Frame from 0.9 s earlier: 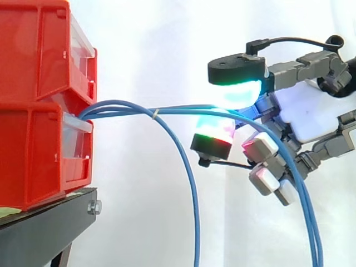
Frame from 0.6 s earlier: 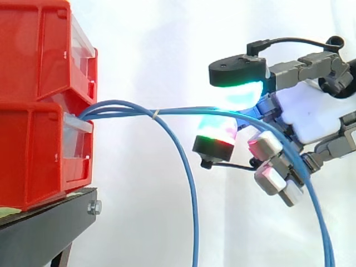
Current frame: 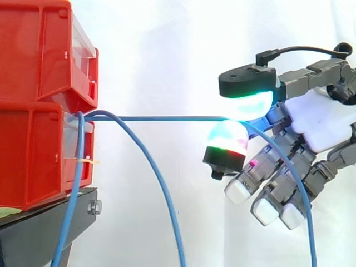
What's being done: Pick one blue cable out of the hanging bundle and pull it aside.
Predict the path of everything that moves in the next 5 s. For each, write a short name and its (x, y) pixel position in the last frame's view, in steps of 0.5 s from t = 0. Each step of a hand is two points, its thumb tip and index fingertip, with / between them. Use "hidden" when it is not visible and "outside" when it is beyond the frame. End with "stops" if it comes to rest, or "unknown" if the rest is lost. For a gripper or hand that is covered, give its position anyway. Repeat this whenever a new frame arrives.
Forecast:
blue cable: (246, 125) (234, 152) (209, 180) (248, 142) (255, 134) stops
blue cable with yellow tie: (75, 190) (100, 187) (90, 189) (78, 189) (78, 189) (81, 189) stops
five-fingered robot hand: (234, 113)/(230, 125) (243, 148)/(238, 160) (244, 191)/(231, 199) (279, 150)/(262, 153) (285, 141)/(268, 143) stops

